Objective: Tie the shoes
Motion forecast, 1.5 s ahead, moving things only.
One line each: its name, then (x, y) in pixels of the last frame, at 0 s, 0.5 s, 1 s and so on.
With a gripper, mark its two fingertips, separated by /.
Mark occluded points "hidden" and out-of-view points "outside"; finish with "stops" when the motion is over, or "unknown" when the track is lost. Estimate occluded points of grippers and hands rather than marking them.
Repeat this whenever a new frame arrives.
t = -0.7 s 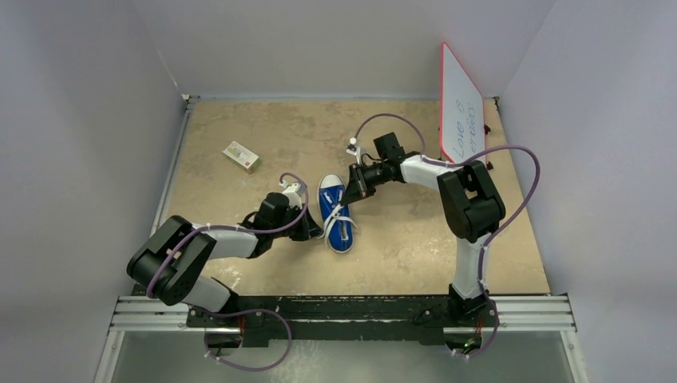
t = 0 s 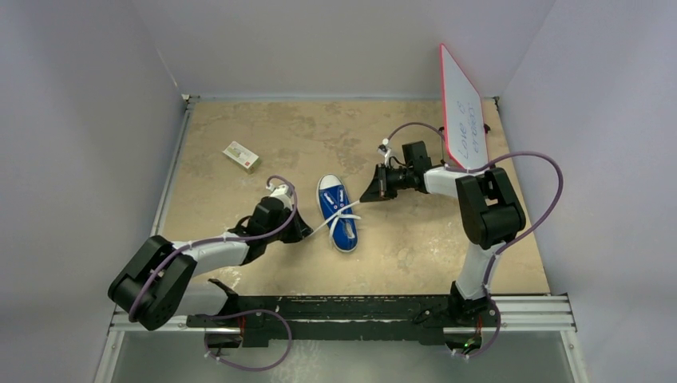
robot's left gripper: (310, 231)/(311, 231) (310, 231)/(311, 231) (294, 206)/(312, 206) (284, 148)/(307, 149)
robot's right gripper: (362, 198)/(362, 198) (363, 198)/(363, 198) (352, 178)/(373, 170) (396, 114)/(431, 105)

